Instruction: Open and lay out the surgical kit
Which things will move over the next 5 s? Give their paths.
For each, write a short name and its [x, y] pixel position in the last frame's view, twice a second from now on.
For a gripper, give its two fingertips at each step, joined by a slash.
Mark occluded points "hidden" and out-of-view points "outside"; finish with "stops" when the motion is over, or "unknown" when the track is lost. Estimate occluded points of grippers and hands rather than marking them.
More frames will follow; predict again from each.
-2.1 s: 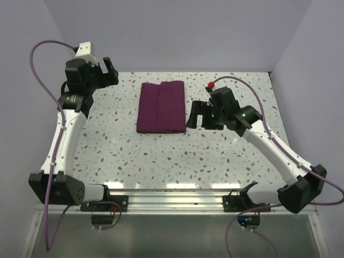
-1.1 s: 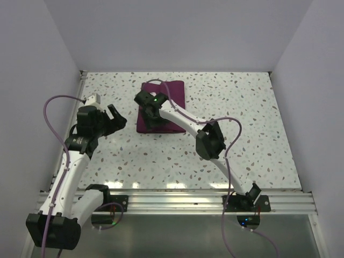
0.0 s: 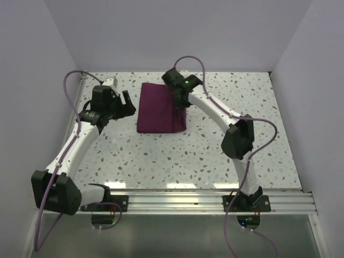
purple cloth wrap: [162, 108] [175, 109] [187, 111] [186, 110] [180, 114] [177, 117] [177, 117] [177, 117] [177, 117] [177, 117] [159, 111]
robot's left gripper: [120, 112]/[135, 109] [161, 116]/[174, 118] [176, 124]/[187, 128] [180, 121]/[180, 121] [164, 109]/[166, 109] [166, 116]/[172, 118] [159, 128]/[164, 129] [161, 126]/[168, 128] [158, 130]/[166, 132] [163, 125]/[163, 125] [110, 103]/[113, 102]
robot's right gripper: [185, 107]/[185, 107] [215, 126]/[233, 125] [222, 112]/[240, 114] [222, 110]/[241, 110] [215, 102]/[232, 102] [211, 119]/[228, 119] [210, 119]/[227, 119] [210, 121]/[227, 121] [210, 120]/[228, 120] [210, 120]/[228, 120] [205, 121]/[222, 121]

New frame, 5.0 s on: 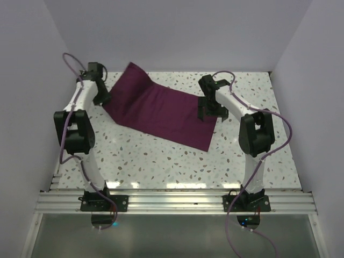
purple cloth wrap: [158, 110] [161, 113] [161, 113] [161, 113] [161, 113] [160, 112] [159, 113] [156, 119] stops
robot's left gripper: [103, 105]/[109, 103] [98, 123]/[115, 117] [100, 128]/[117, 122] [98, 128]/[115, 123] [98, 128]/[115, 122] [97, 127]/[114, 121] [98, 133]/[115, 127] stops
robot's right gripper: [204, 121]/[222, 121] [204, 106]/[219, 109] [207, 101]/[217, 104] [214, 102]/[214, 102] [214, 100]/[214, 100] [211, 99]/[211, 99] [199, 116]/[199, 116] [170, 133]/[188, 131] [169, 128]/[183, 125] [171, 133]/[179, 131] [170, 141]/[177, 138]

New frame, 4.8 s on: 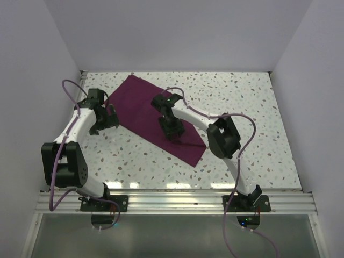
purple cloth wrap: [155, 119] [155, 119] [155, 119] [156, 119] [161, 119] stops
robot's left gripper: [99, 133]/[116, 127] [100, 135]/[116, 129] [100, 135]/[116, 129] [100, 135]/[116, 129] [101, 133]/[118, 127] [108, 129]/[125, 125] [107, 129]/[124, 125] [104, 131]/[122, 127] stops
robot's right gripper: [171, 140]/[179, 137] [171, 142]/[175, 140] [174, 140]/[175, 139] [175, 135]/[175, 135] [214, 115]/[214, 115] [216, 112]/[233, 111] [173, 137]/[187, 132] [173, 140]/[184, 135] [172, 143]/[179, 139] [176, 142]/[180, 140] [177, 141]/[177, 141]

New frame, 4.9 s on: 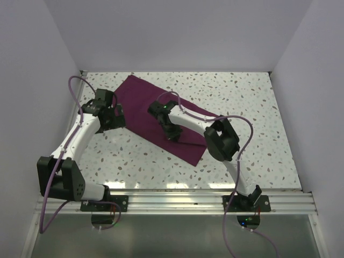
purple cloth wrap: [163, 119] [163, 119] [157, 125] [149, 144] [147, 149] [147, 149] [147, 149] [146, 149] [149, 147] [165, 138] [169, 135]
steel instrument tray: hidden hidden [161, 119] [160, 120] [160, 121] [160, 121] [160, 121] [160, 121] [161, 119] [171, 109] [174, 106]
flat steel forceps: hidden hidden [148, 113] [147, 117] [146, 118] [146, 118] [146, 118] [146, 118] [148, 117] [158, 109] [161, 107]
steel scissors: hidden hidden [170, 125] [170, 126] [170, 126] [170, 126] [170, 126] [170, 126] [171, 123] [182, 111] [185, 108]
thin steel tweezers: hidden hidden [157, 119] [156, 121] [155, 122] [155, 122] [155, 122] [155, 122] [157, 120] [168, 111] [171, 109]
robot's left gripper: [104, 131]/[122, 127] [98, 124]/[117, 118] [82, 122]/[103, 112] [78, 131]/[98, 118] [86, 126]/[106, 116] [98, 118]/[117, 112] [102, 123]/[121, 117] [102, 121]/[121, 115] [102, 117]/[121, 111] [107, 112]/[125, 105] [113, 104]/[131, 98]
robot's right gripper: [177, 140]/[177, 140] [176, 137]/[176, 137] [157, 158]/[157, 158] [176, 213]/[186, 196] [182, 161]/[201, 156] [198, 121]/[215, 125] [204, 116]/[219, 119] [208, 119]/[212, 120] [208, 112]/[208, 112] [214, 94]/[214, 94] [214, 84]/[226, 93]

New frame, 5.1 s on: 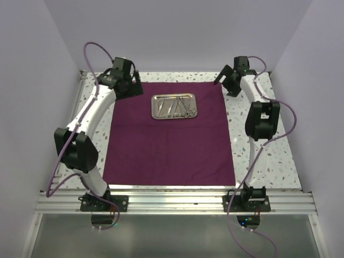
flat steel forceps: [161, 107] [161, 107] [161, 107] [161, 107] [150, 112] [140, 157] [139, 166] stops
steel scissors: [185, 108] [185, 108] [185, 108] [185, 108] [185, 108] [185, 108] [185, 108] [185, 108] [185, 108] [185, 106] [186, 125]
robot's left gripper: [123, 98]/[140, 94] [150, 101]/[160, 102] [156, 99]/[166, 100] [163, 103]/[163, 103] [152, 105]/[152, 105] [139, 155]/[140, 155] [131, 151]/[145, 151] [130, 152]/[144, 152] [130, 152]/[144, 152] [129, 151]/[143, 151] [138, 130]/[152, 129]
robot's right gripper: [215, 85]/[227, 94] [203, 124]/[220, 130] [211, 131]/[228, 136] [214, 133]/[231, 138] [207, 122]/[224, 126] [184, 101]/[198, 103] [185, 104]/[192, 104] [185, 106]/[189, 107] [187, 110]/[187, 110] [186, 105]/[186, 105] [186, 127]/[186, 127]

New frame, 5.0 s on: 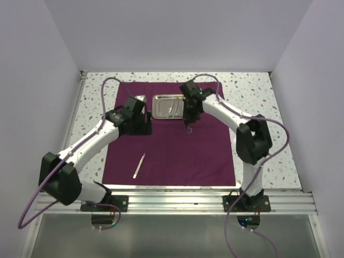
steel scissors: [187, 122] [173, 153] [170, 158] [167, 161] stops
thin steel tweezers: [171, 109] [171, 109] [171, 109] [171, 109] [171, 109] [169, 108] [162, 108] [141, 139] [137, 154] [135, 163] [135, 163]
robot's left gripper: [137, 132]/[151, 132] [150, 103]/[163, 103] [155, 107]/[166, 107] [165, 100]/[176, 101] [166, 99]/[176, 101] [169, 102]/[169, 102] [163, 101]/[163, 101] [143, 138]/[143, 138] [136, 148]/[147, 149] [165, 104]/[172, 105] [170, 101]/[177, 102]
robot's right gripper: [186, 123]/[186, 123] [170, 153]/[170, 153] [164, 153]/[177, 155] [187, 134]/[201, 135] [199, 132]/[212, 134] [202, 129]/[213, 131] [202, 127]/[211, 128] [199, 121]/[207, 122] [200, 119]/[210, 121] [206, 124]/[216, 126] [215, 126]/[224, 128]

